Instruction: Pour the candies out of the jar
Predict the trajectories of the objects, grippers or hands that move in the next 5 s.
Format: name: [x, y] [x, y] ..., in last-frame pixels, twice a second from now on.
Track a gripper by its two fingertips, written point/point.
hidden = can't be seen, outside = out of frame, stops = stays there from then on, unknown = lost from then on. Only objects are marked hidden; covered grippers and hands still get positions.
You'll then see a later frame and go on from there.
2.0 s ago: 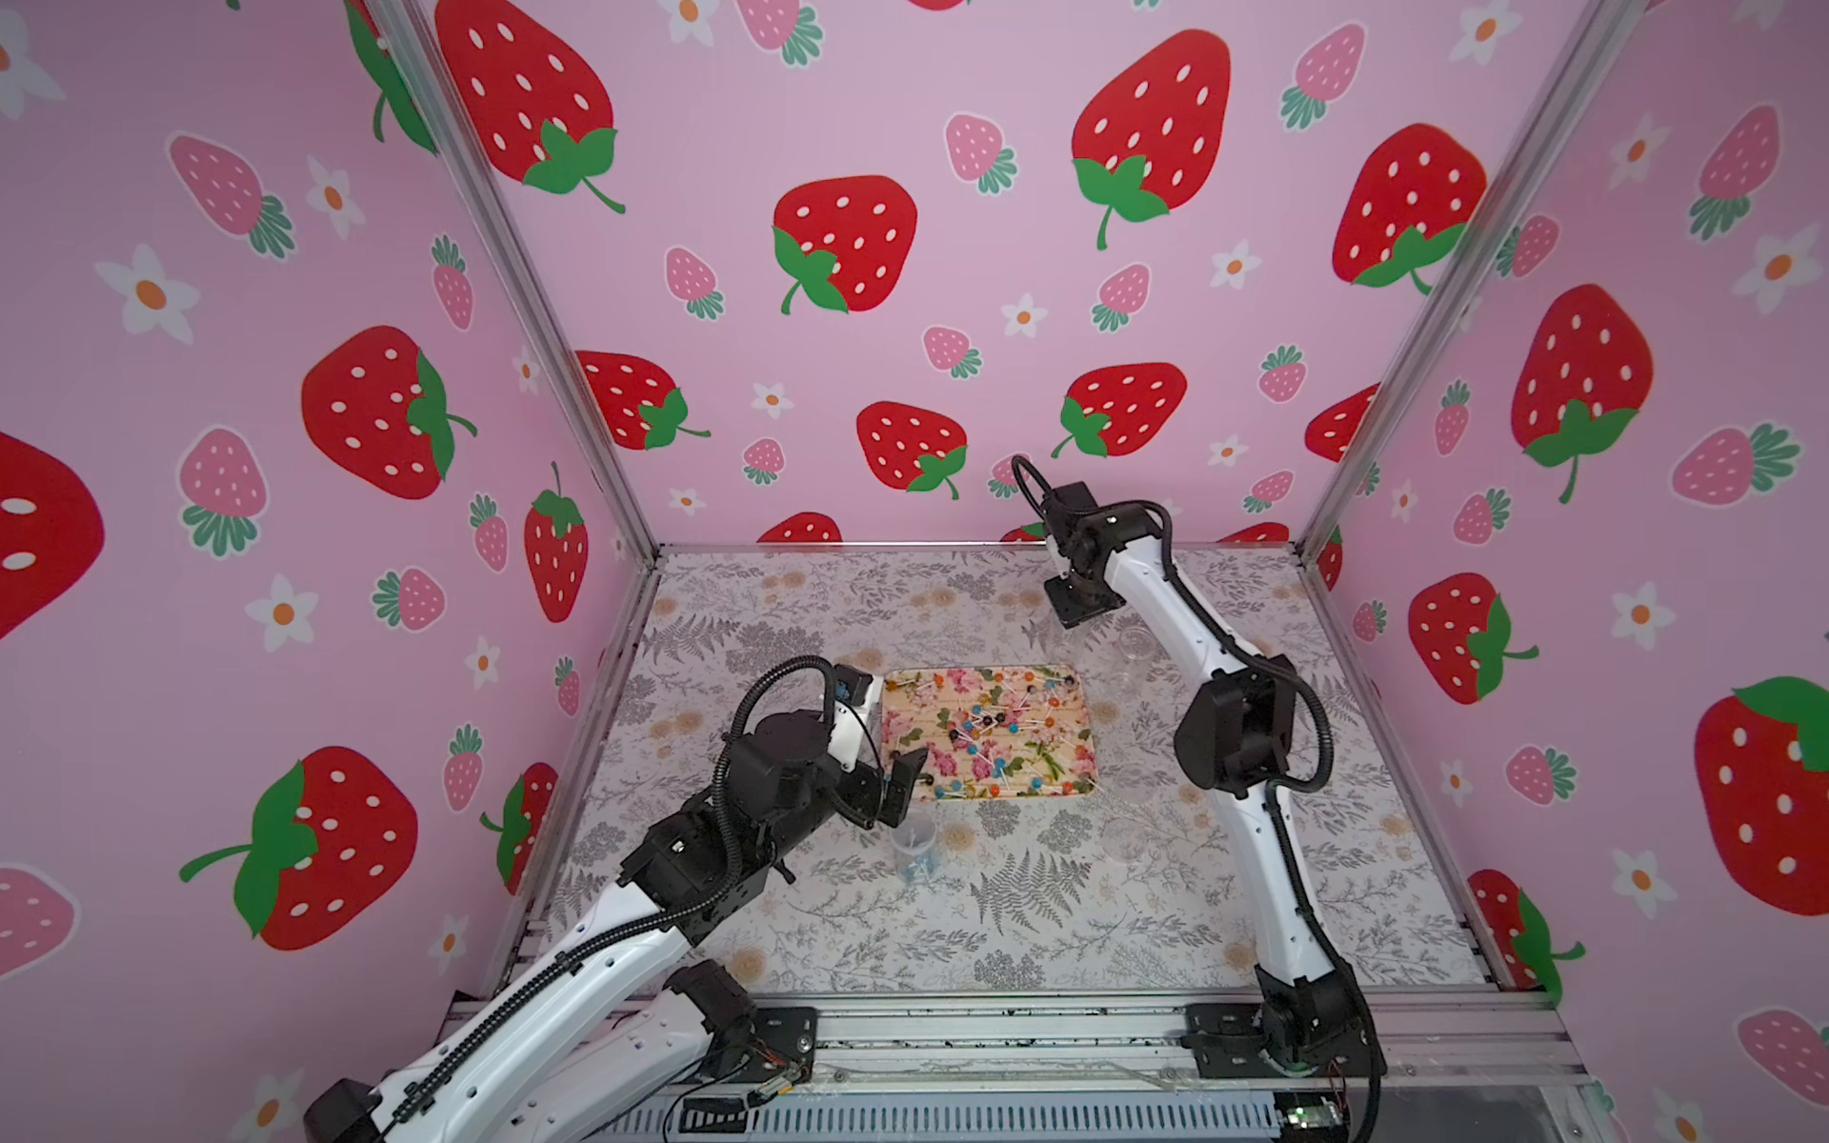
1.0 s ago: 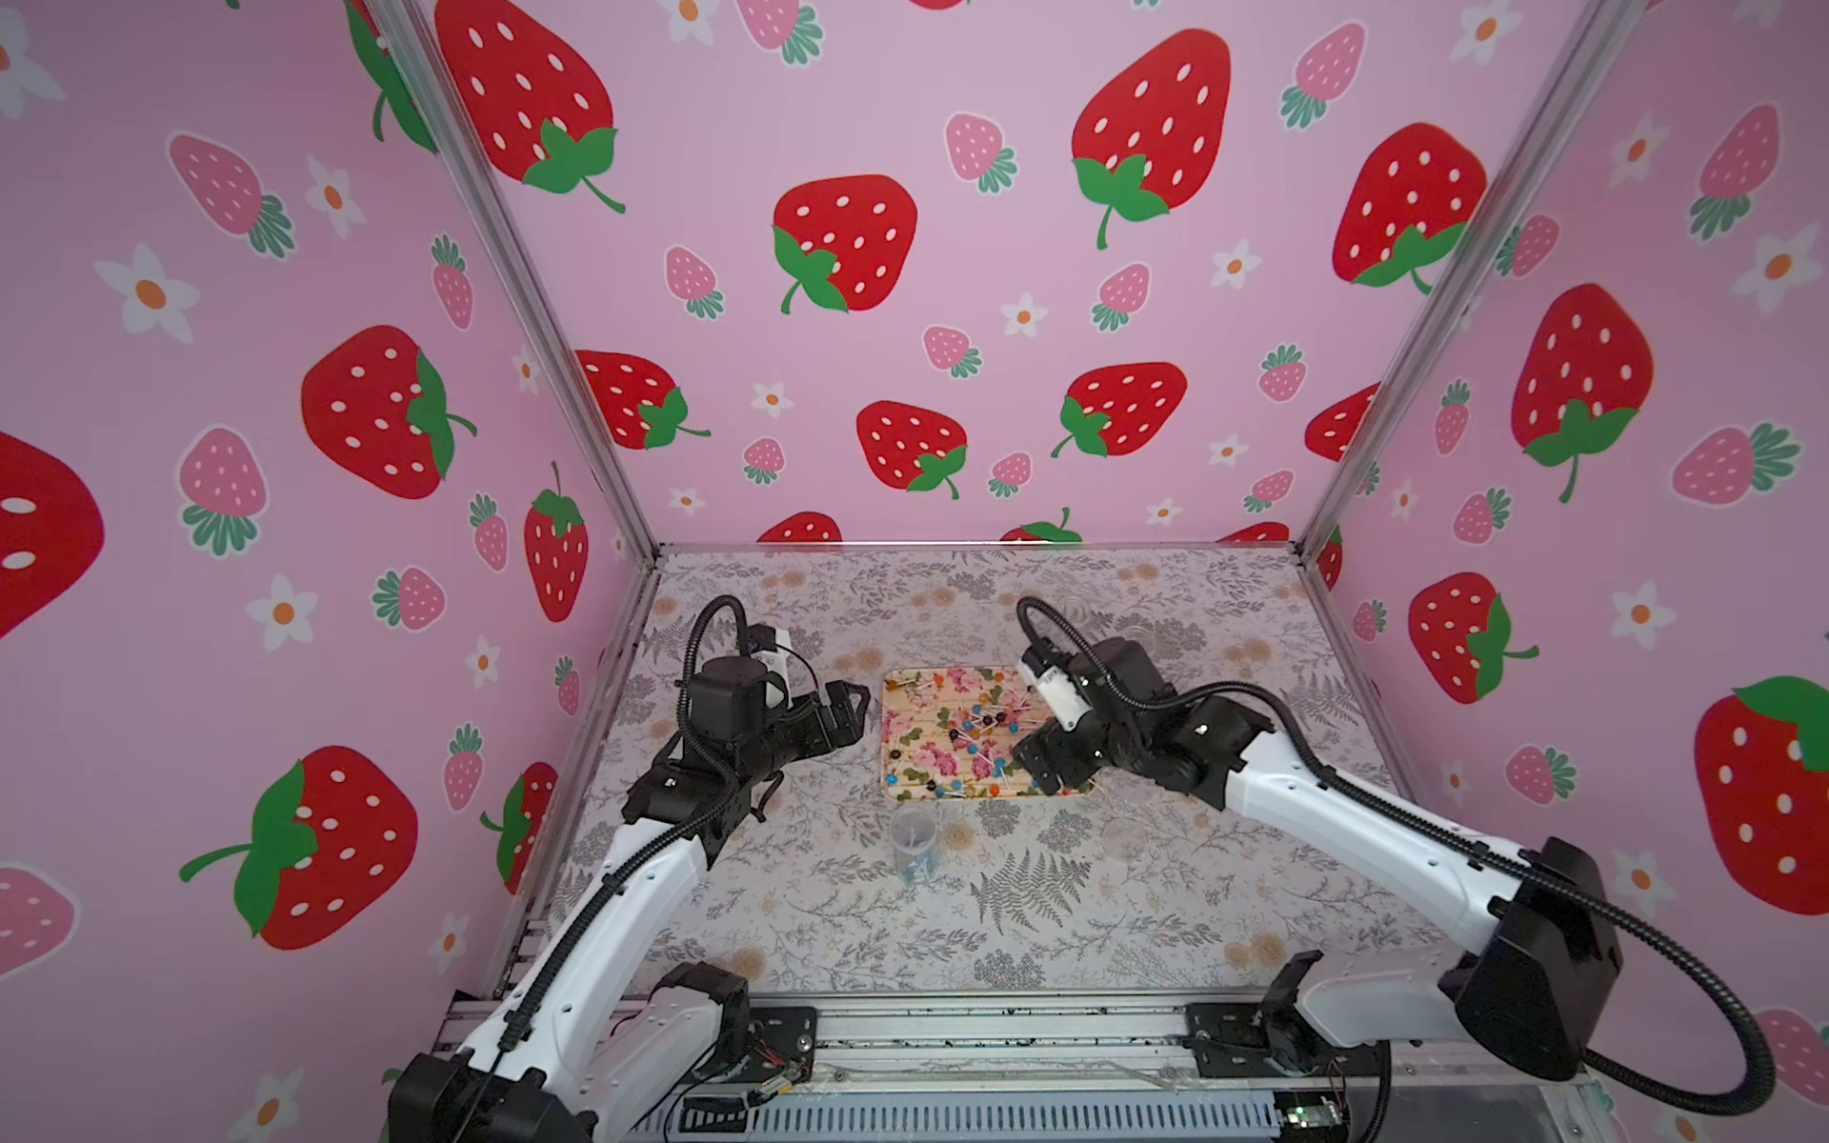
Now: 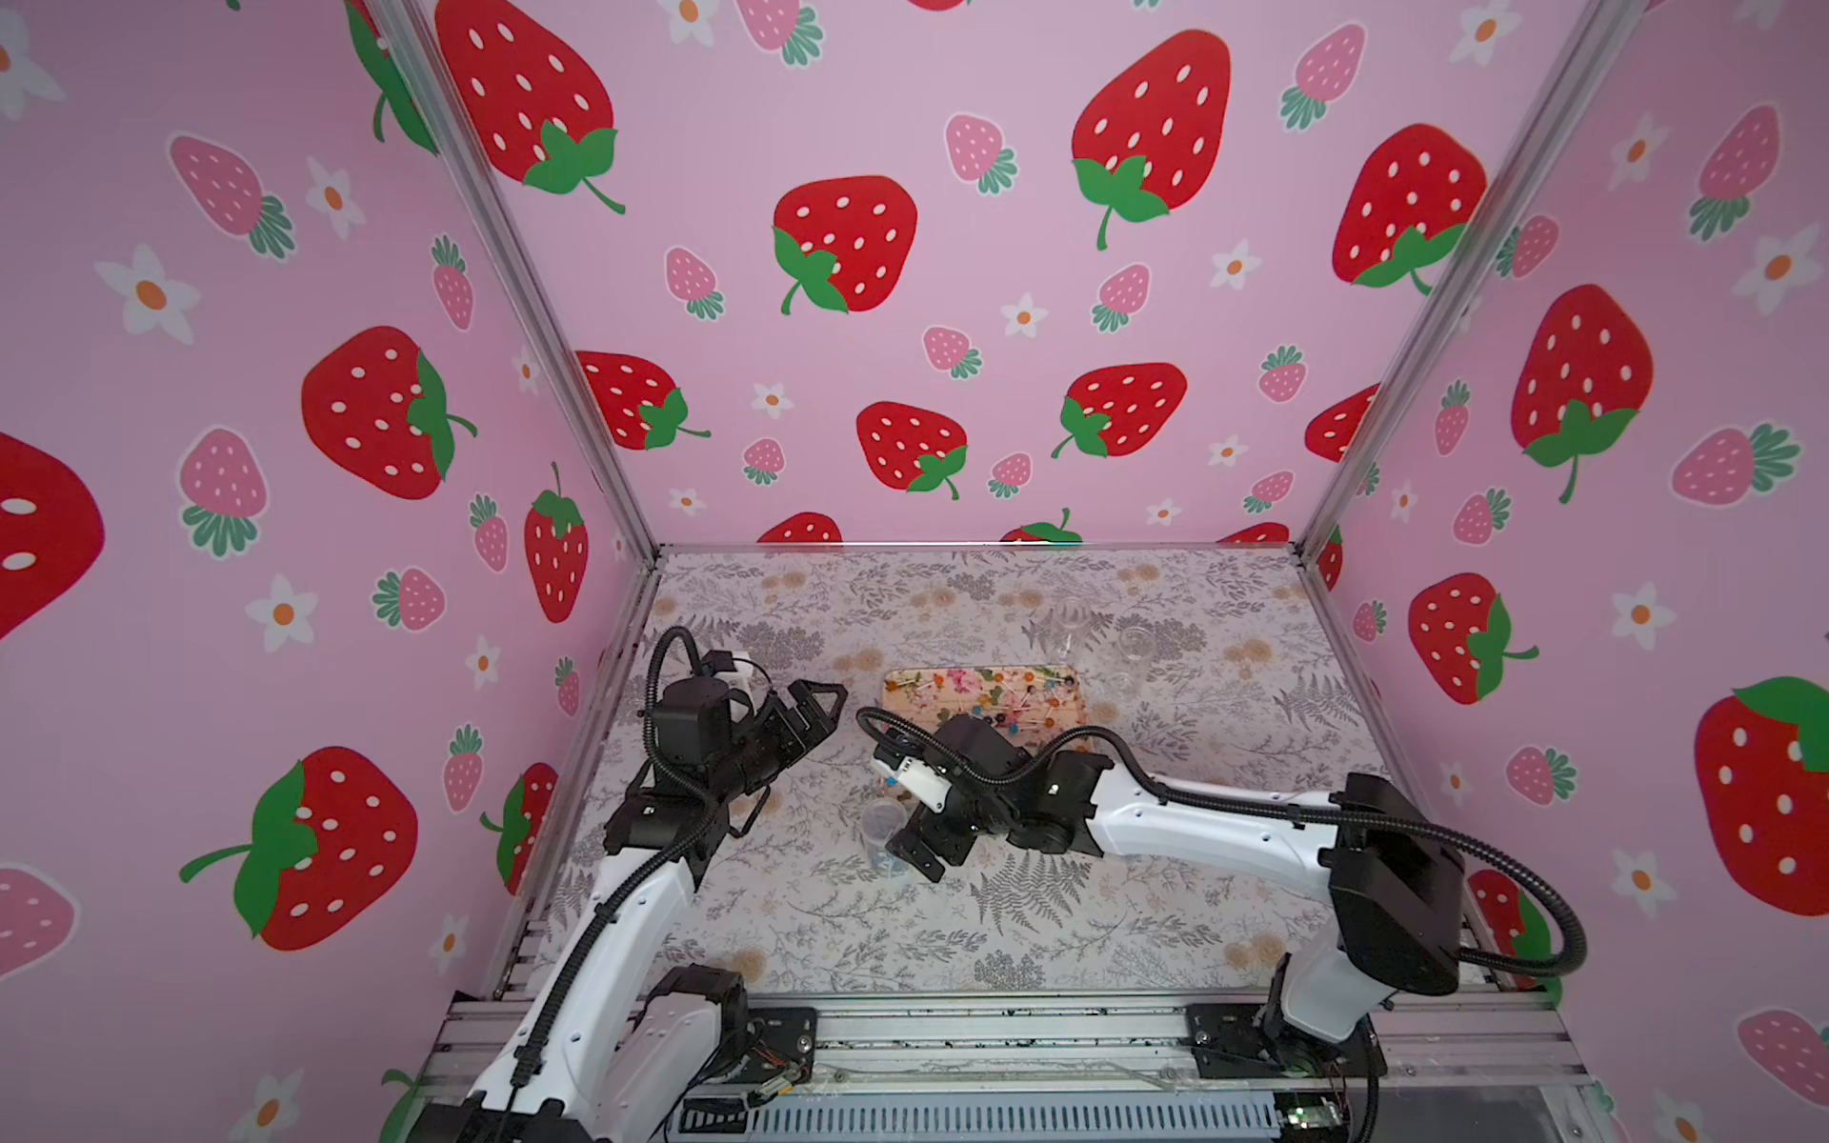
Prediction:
clear plastic candy jar: [886, 837] [888, 840] [886, 840] [899, 817] [960, 729] [986, 717] [980, 703] stops
translucent round jar lid: [880, 820] [883, 822] [882, 824] [898, 801] [966, 706] [1000, 683] [1000, 663] [997, 654] stops
robot's left gripper: [797, 729]/[842, 691] [784, 744]/[819, 696] [784, 760]/[814, 708] [786, 751]/[816, 702] [832, 700]/[876, 699] [940, 700]/[973, 758] [973, 694]/[993, 758] [993, 705]/[1004, 747] [1000, 702]/[1012, 740] [988, 687]/[1008, 723] [988, 689]/[1009, 724]
robot's right gripper: [888, 850]/[927, 784] [863, 853]/[896, 790] [860, 839]/[884, 794] [869, 829]/[889, 792] [947, 701]/[968, 674] [985, 682]/[997, 657] [986, 676]/[992, 650] [985, 668]/[989, 644] [990, 667]/[1008, 630] [1008, 612]/[1037, 597] [984, 624]/[1013, 612]

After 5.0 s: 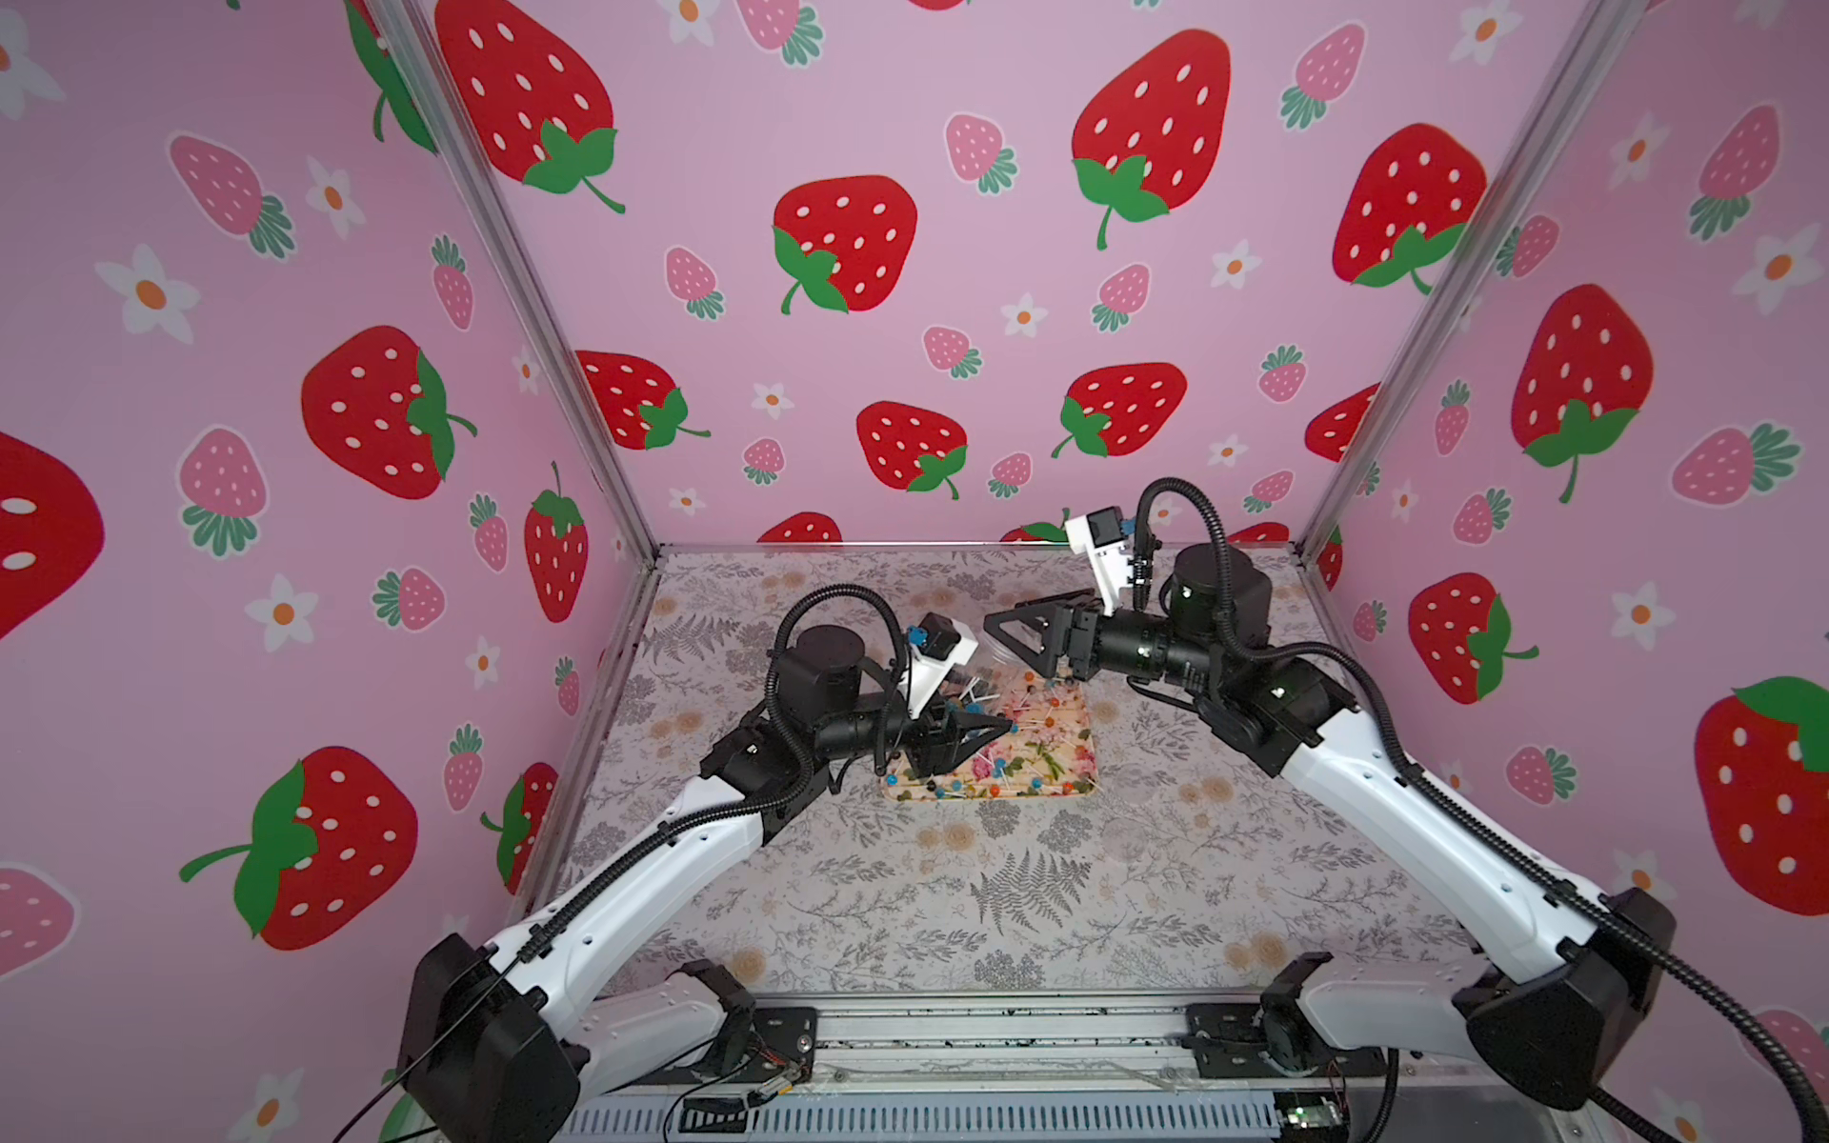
translucent round jar lid: [992, 649] [992, 649] [1002, 633] [1015, 621] [1019, 624] [1017, 628] [1010, 632] [1007, 632] [1012, 620] [1013, 622] [1017, 634]
robot's right gripper: [984, 624]/[1013, 612] [983, 631]/[1007, 619] [994, 623]/[1010, 606] [1007, 622]/[998, 586] [1014, 621]/[1012, 557] [1019, 600]/[1050, 572] [989, 619]/[1020, 597] [989, 625]/[1009, 610] [992, 631]/[989, 595] [993, 648]/[983, 581] [1011, 615]/[1035, 571]

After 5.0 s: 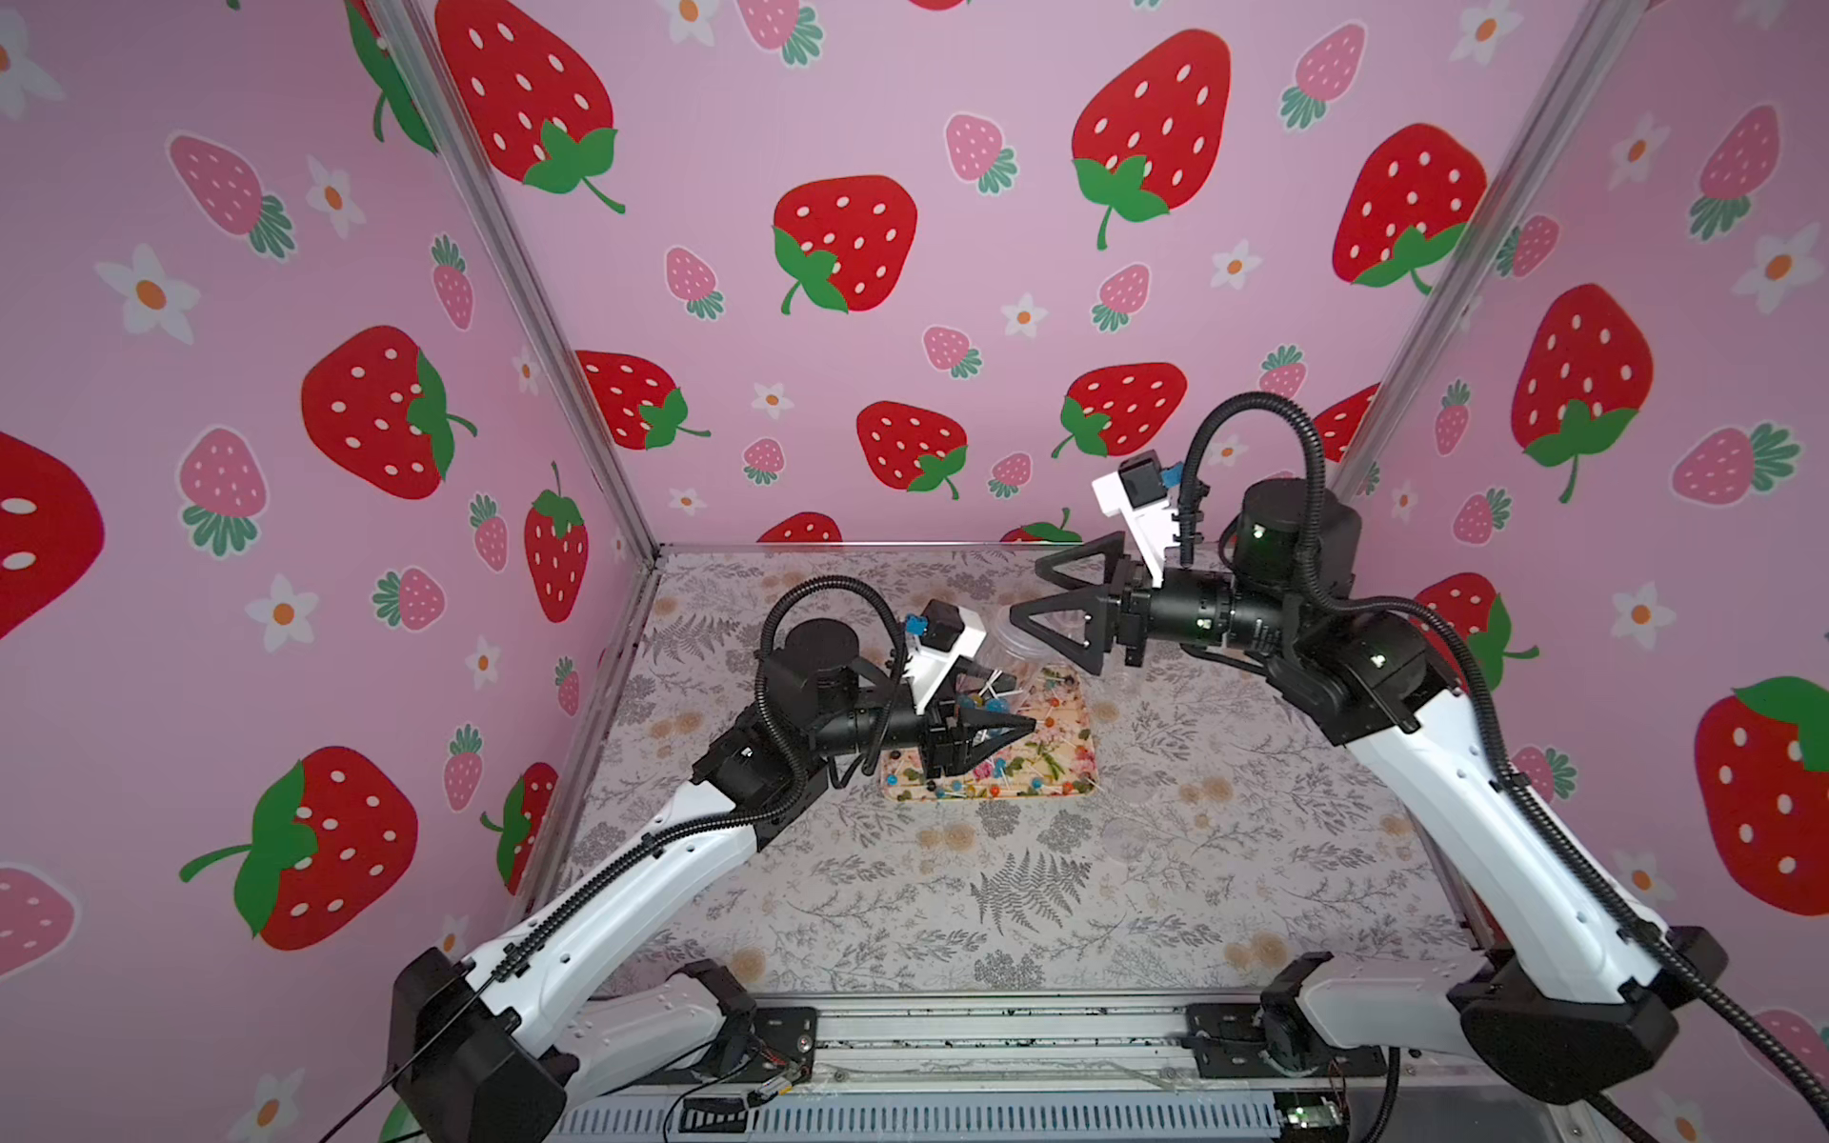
robot's right gripper: [1011, 615]/[1035, 571] [988, 625]/[1016, 595] [987, 630]/[1006, 606] [990, 654]/[983, 607] [997, 668]/[988, 583] [1005, 609]/[1036, 560] [984, 636]/[1014, 598] [986, 635]/[1005, 610] [991, 638]/[989, 597] [1004, 668]/[996, 586] [1003, 618]/[1035, 577]

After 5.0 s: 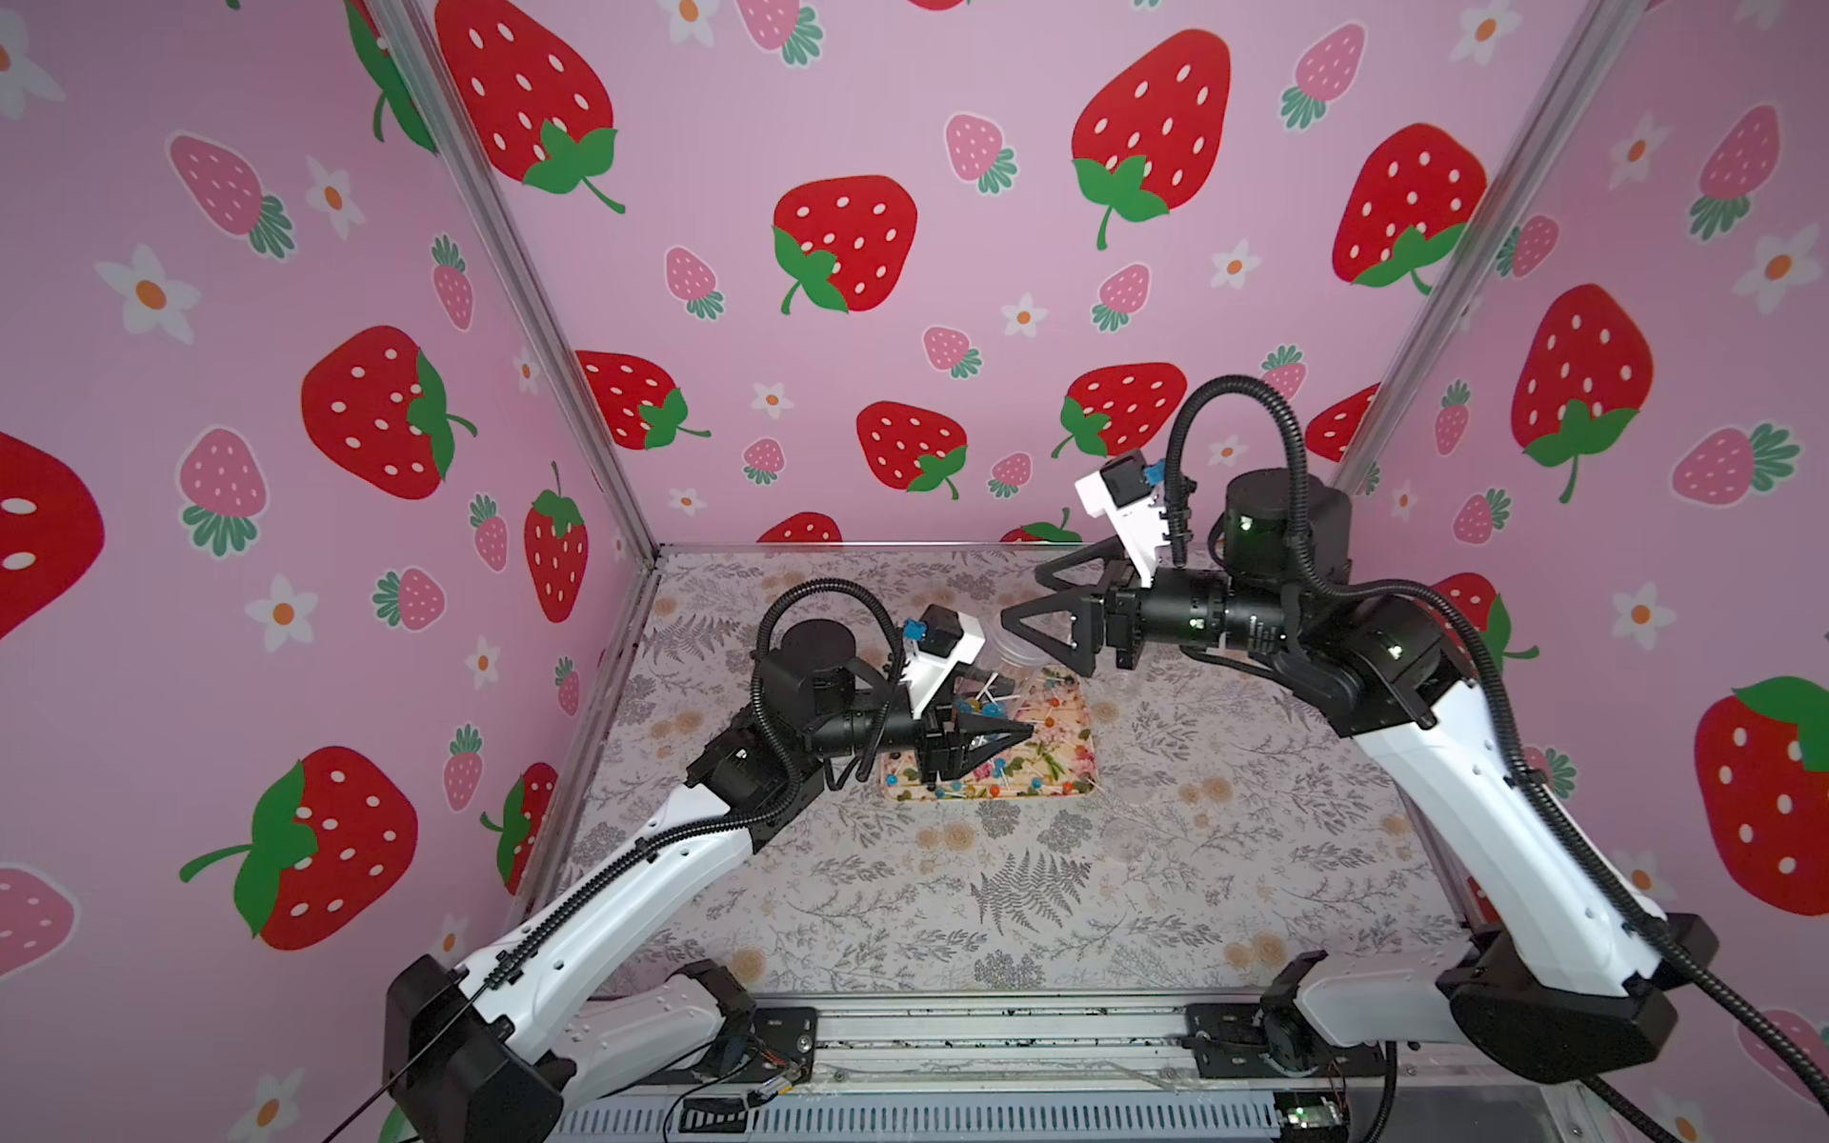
robot's right gripper: [1003, 618]/[1035, 577] [989, 641]/[1019, 609] [995, 647]/[1009, 613] [1000, 666]/[997, 617] [1032, 662]/[1045, 570] [981, 657]/[1009, 608] [988, 645]/[1005, 615] [996, 665]/[993, 613] [996, 672]/[991, 615] [994, 666]/[989, 608] [1017, 645]/[1018, 587]

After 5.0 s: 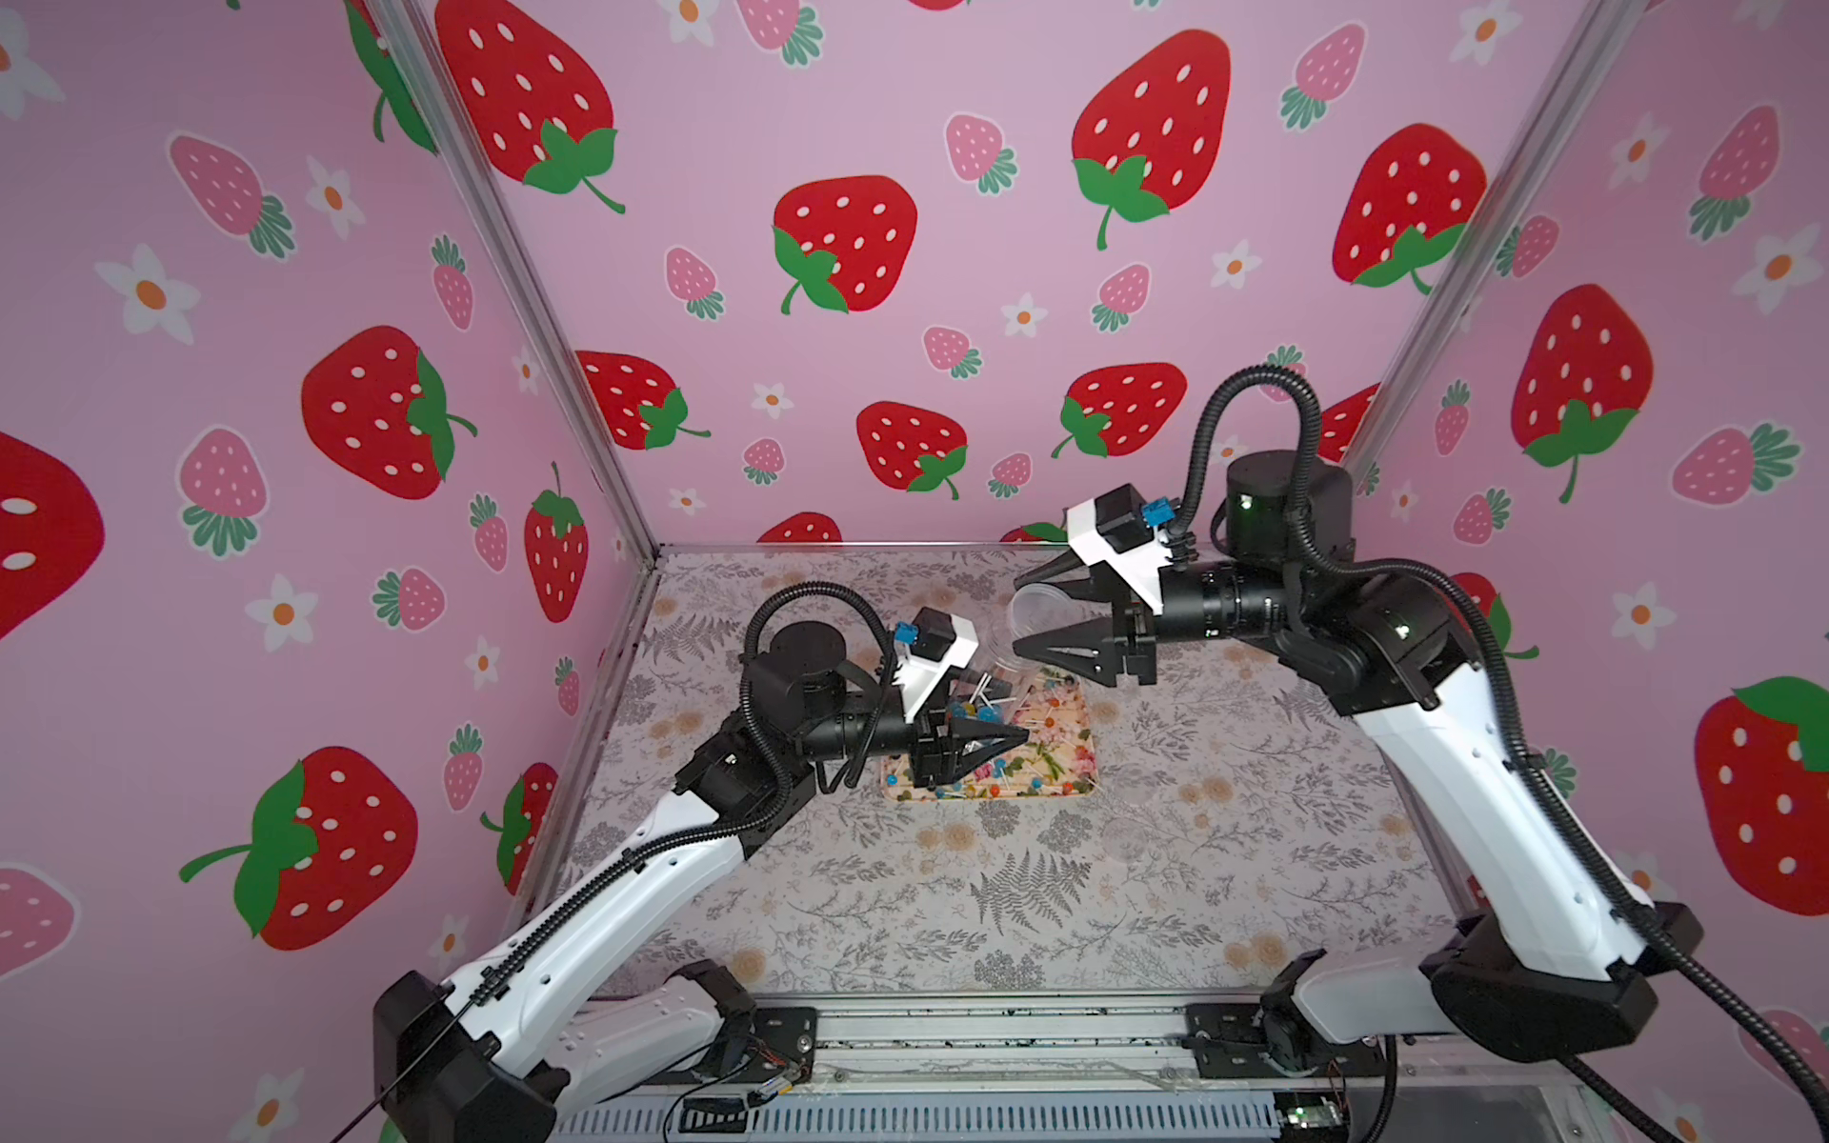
clear plastic candy jar: [986, 686] [986, 683] [983, 680] [983, 677] [983, 674] [980, 672] [988, 683] [996, 695] [1003, 706] [1017, 709] [1023, 717]
translucent round jar lid: [1037, 614] [1080, 646] [1066, 740] [1060, 820] [1049, 852] stops
robot's left gripper: [1011, 690]/[1025, 734] [1002, 693]/[1018, 737] [993, 693]/[1010, 737] [989, 690]/[1006, 734] [987, 687]/[1005, 731] [984, 684]/[1002, 727] [984, 687]/[1003, 728] [998, 719]/[1018, 744] [997, 741]/[1019, 763] [994, 743]/[1016, 766] [987, 752]/[1003, 782]
robot's right gripper: [1017, 645]/[1018, 587] [1055, 667]/[1070, 620] [1044, 753]/[1063, 720] [1040, 826]/[1064, 798] [1029, 853]/[1057, 827] [1023, 849]/[1062, 819] [1036, 789]/[1081, 762] [1102, 733]/[1155, 720] [1115, 736]/[1169, 723] [1130, 749]/[1186, 735] [1141, 761]/[1202, 742]

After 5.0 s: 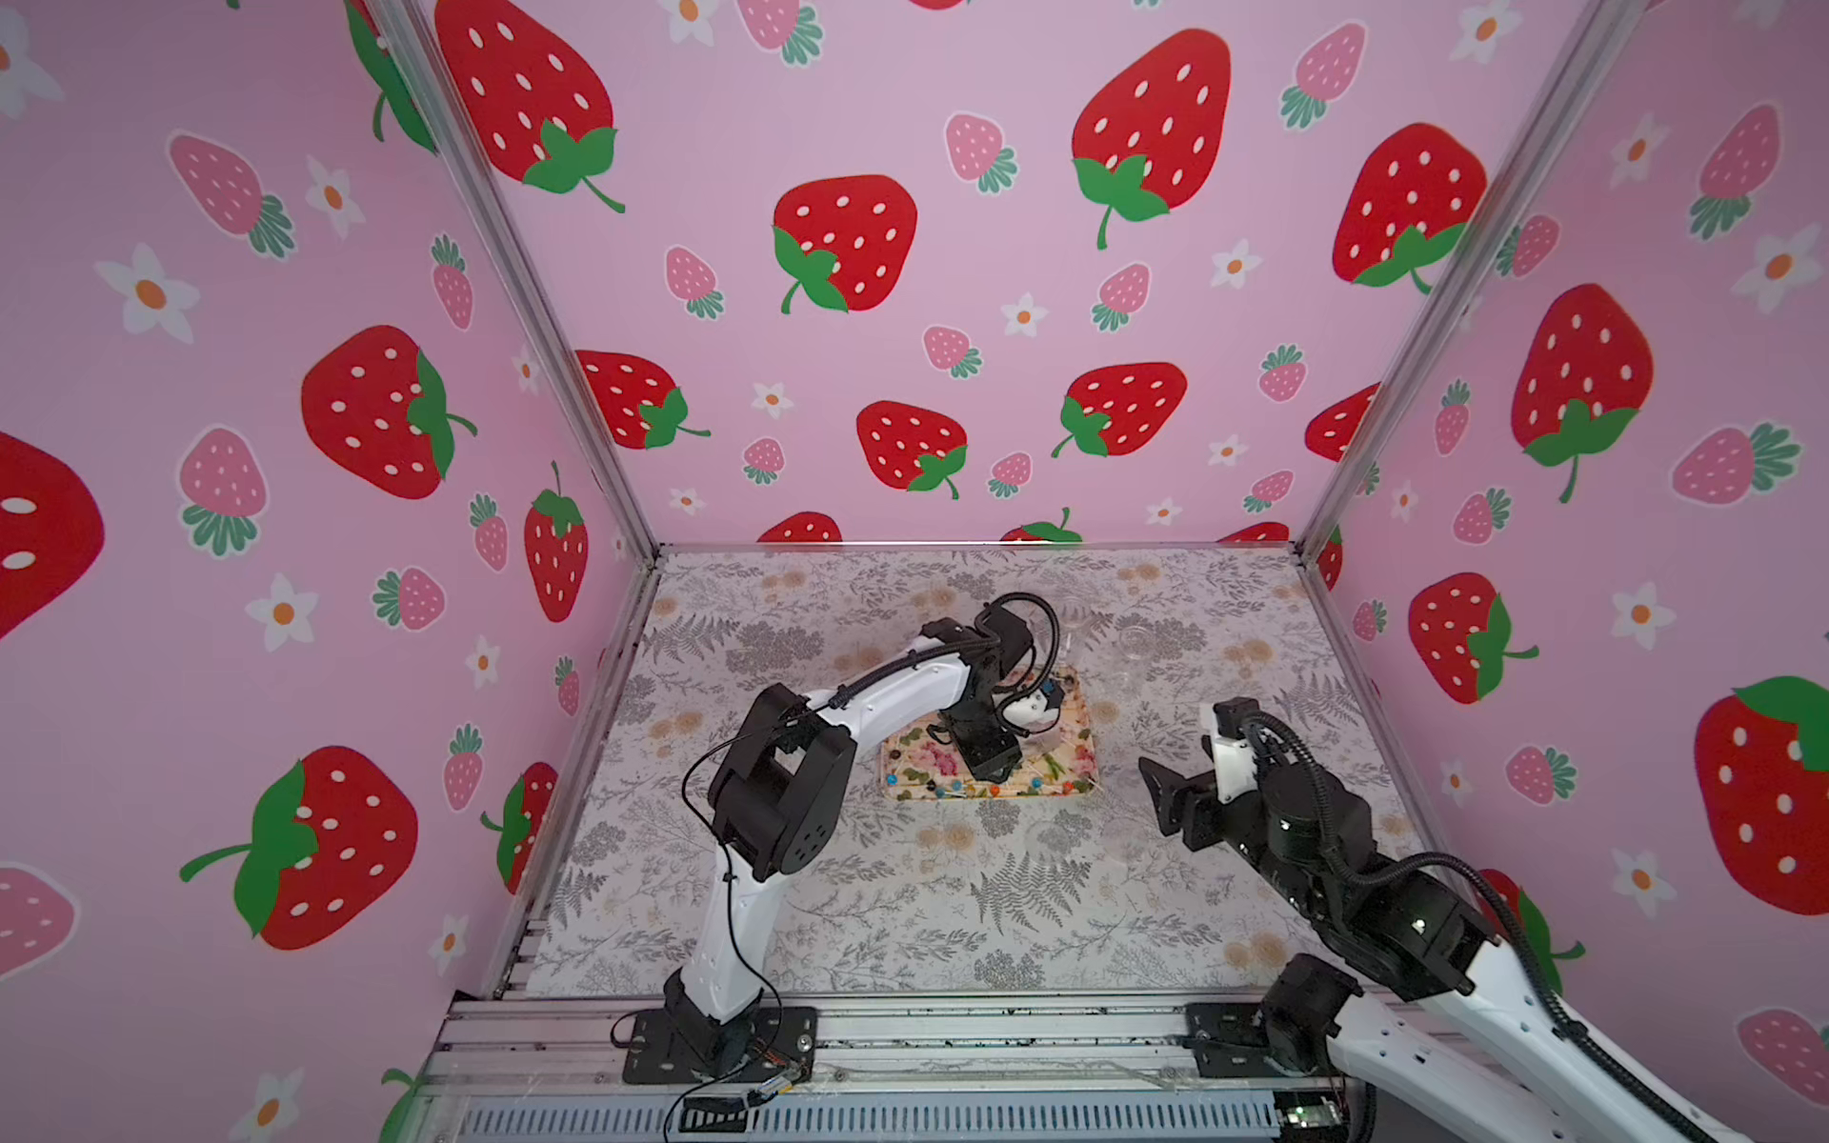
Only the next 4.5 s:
robot's left gripper: [987, 752]/[1003, 782] [966, 737]/[978, 771] [957, 725]/[964, 762] [963, 710]/[961, 748] [959, 697]/[954, 734] [957, 695]/[949, 733] [947, 690]/[938, 728] [872, 710]/[863, 750] stops
robot's right gripper: [1141, 761]/[1202, 742] [1144, 759]/[1204, 738] [1162, 767]/[1222, 744] [1170, 788]/[1229, 760] [1175, 797]/[1233, 766] stops

